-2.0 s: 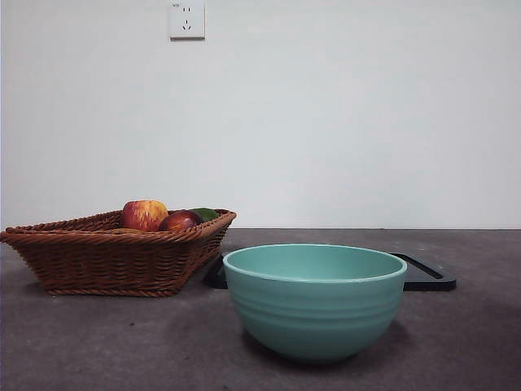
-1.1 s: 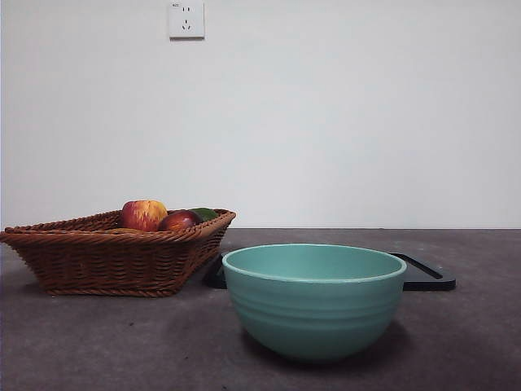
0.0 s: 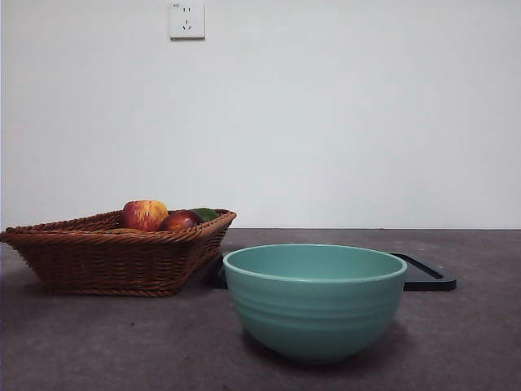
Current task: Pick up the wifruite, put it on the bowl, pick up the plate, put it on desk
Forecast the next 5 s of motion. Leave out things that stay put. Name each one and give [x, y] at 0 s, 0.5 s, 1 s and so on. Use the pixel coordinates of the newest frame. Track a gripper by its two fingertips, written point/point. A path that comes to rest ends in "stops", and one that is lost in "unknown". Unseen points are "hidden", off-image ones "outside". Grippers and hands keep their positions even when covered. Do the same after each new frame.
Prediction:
brown kiwi fruit: [121, 247] [121, 247] [121, 247] [121, 247] [121, 247] [121, 217] [214, 117] [303, 243] [314, 296] [320, 301] [320, 301]
left gripper: outside outside [3, 90]/[64, 43] [82, 168]/[142, 153] [99, 251]/[150, 247] [105, 216]/[147, 212] [194, 116]/[242, 106] [284, 235]/[336, 239] [295, 292]/[349, 296] [285, 191]/[340, 184] [173, 20]/[213, 0]

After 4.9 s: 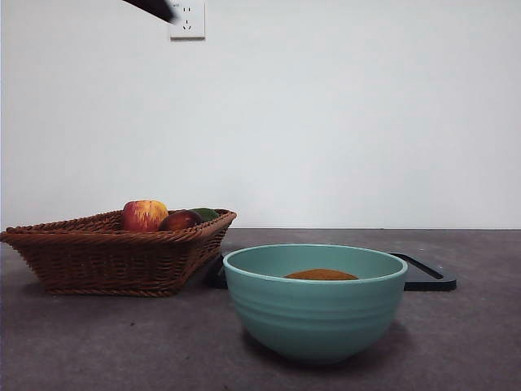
brown kiwi fruit: [320, 301] [320, 301] [320, 301] [320, 301] [320, 301] [320, 301] [320, 301] hidden hidden [313, 235] [311, 237]
teal bowl: [314, 301] [314, 301] [314, 301] [314, 301] [314, 301] [314, 301] [311, 292] [293, 247] [306, 202] [311, 220] [307, 239]
right gripper: outside outside [505, 7]/[519, 65] [452, 74]/[495, 126] [384, 164]/[438, 192] [348, 233]/[395, 244] [347, 263]/[375, 266] [338, 224]/[352, 228] [347, 188]/[354, 190] [346, 208]/[352, 211] [342, 227]/[348, 229]

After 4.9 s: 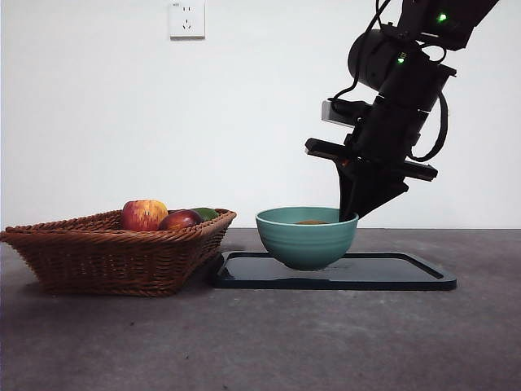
left gripper: outside outside outside outside outside outside outside outside [2, 15]/[28, 0] [90, 37]/[122, 4] [201, 76]/[234, 40]
right gripper: [342, 225]/[348, 227] [342, 232]/[348, 235] [337, 215]/[361, 219] [351, 112]/[381, 121] [394, 15]/[422, 21] [453, 9]/[482, 40] [473, 12]/[500, 52] [475, 12]/[502, 53] [475, 12]/[502, 53] [477, 11]/[504, 53] [490, 5]/[512, 48]

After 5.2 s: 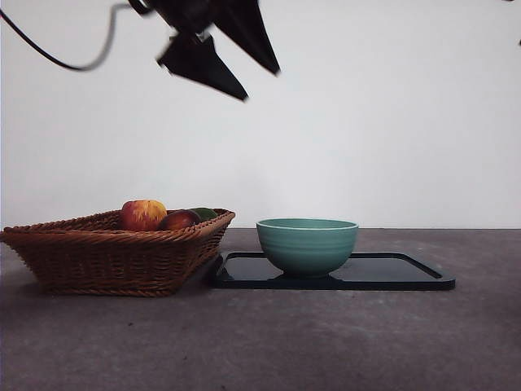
brown kiwi fruit: hidden hidden hidden hidden hidden [307, 157] [248, 5] hidden [108, 160] [123, 223] [129, 243]
left gripper: [246, 99]/[277, 72] [285, 170]/[314, 159] [300, 217]/[327, 217] [298, 255]/[326, 254] [301, 252]/[324, 251] [294, 152]/[319, 147] [231, 2]/[259, 0] outside [89, 155]/[130, 149] [103, 219]/[139, 216] [96, 209]/[140, 208]

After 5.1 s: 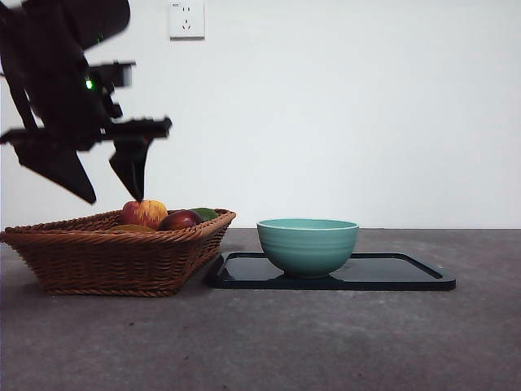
teal bowl: [308, 246] [308, 246] [308, 246] [308, 246] [308, 246] [308, 246] [308, 246] [308, 246] [308, 246] [310, 234] [321, 144]
left gripper: [93, 201]/[140, 200] [80, 77]/[123, 51] [73, 37]/[114, 0] stops
right gripper: outside outside outside outside [409, 34]/[455, 73] [356, 110]/[399, 130] [339, 164]/[378, 177] [331, 219]/[368, 230] [340, 237]/[356, 242] [345, 226]/[351, 229] [362, 137]/[369, 140]

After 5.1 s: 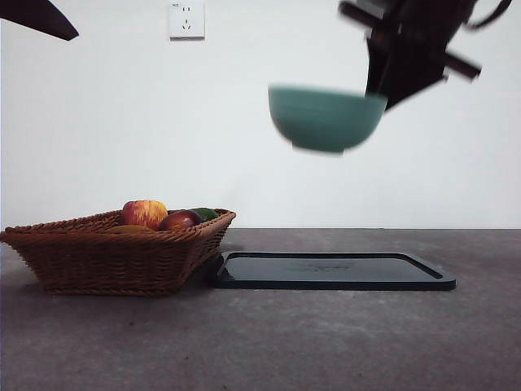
teal bowl: [325, 118] [328, 118] [322, 213] [319, 290] [317, 299] stops
left gripper: [75, 37]/[115, 0] [75, 37]/[115, 0] [75, 37]/[115, 0] [75, 37]/[115, 0] [75, 37]/[115, 0] [75, 37]/[115, 0] [75, 37]/[115, 0] [77, 31]/[111, 0] [84, 10]/[90, 1] outside outside
right gripper: [366, 112]/[374, 115] [374, 103]/[383, 108] [369, 194]/[379, 197] [363, 267]/[380, 268] [351, 248]/[389, 252] [359, 142]/[404, 164] [409, 15]/[448, 67] [413, 17]/[446, 62] [421, 34]/[430, 43] stops

